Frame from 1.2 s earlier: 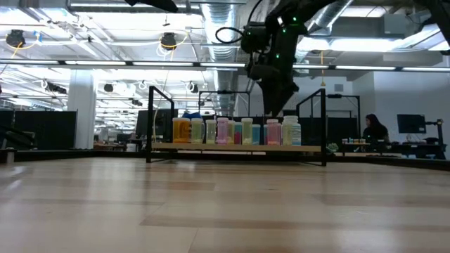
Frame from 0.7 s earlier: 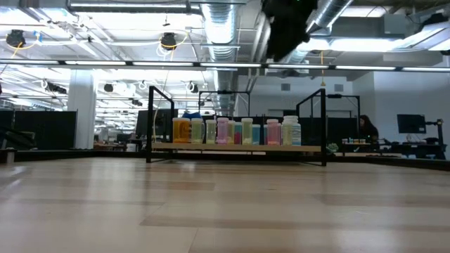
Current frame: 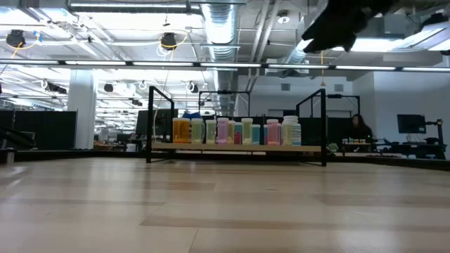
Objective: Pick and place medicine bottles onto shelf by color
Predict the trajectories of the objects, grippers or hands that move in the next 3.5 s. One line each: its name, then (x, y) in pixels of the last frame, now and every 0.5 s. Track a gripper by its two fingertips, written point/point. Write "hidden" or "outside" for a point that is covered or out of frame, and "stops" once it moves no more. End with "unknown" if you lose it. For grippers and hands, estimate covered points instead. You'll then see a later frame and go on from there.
robot's left gripper: outside outside outside (130, 5)/outside (141, 43)/(132, 25) (140, 72)/(136, 58) (137, 81)/(136, 69) (123, 77)/(129, 68)
robot's right gripper: (298, 38)/(302, 50) (318, 49)/(312, 66) (340, 76)/(331, 91) (343, 86)/(333, 99) (346, 99)/(336, 109) (352, 116)/(341, 123) (357, 129)/(346, 133) (357, 130)/(346, 134)

